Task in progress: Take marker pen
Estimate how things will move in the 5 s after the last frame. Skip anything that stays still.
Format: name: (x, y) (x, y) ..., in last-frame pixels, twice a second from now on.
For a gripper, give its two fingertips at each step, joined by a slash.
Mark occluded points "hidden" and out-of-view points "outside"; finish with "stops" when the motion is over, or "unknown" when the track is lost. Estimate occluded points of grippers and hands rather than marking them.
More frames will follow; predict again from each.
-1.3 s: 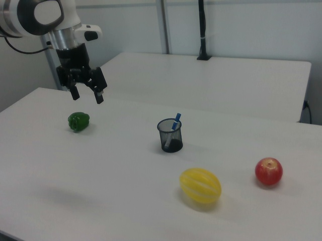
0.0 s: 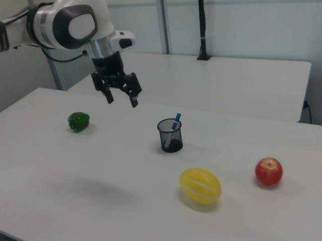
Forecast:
blue and white marker pen: (173, 131) (173, 131) (173, 131) (173, 131) (173, 131) (174, 130) (175, 130) (174, 109) (166, 96) (145, 104) (122, 117)
gripper: (135, 106)/(112, 103) (162, 100)/(141, 97) (181, 109)/(162, 105) (188, 117)/(170, 112) (186, 118)/(174, 115) (182, 117)/(178, 116) (182, 116)/(178, 115) (181, 99)/(178, 98) (177, 70)/(174, 69) (165, 81)/(161, 80) (125, 102)/(122, 102)

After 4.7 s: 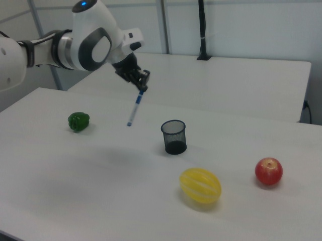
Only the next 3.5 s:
blue and white marker pen: (136, 107) (110, 125) (85, 143) (87, 154) (89, 163) stops
gripper: (146, 90)/(142, 90) (111, 113)/(108, 112) (100, 128)/(96, 127) (103, 147)/(99, 146) (104, 150)/(100, 149) (109, 150)/(95, 146) (111, 136)/(93, 133) (103, 109)/(81, 107)

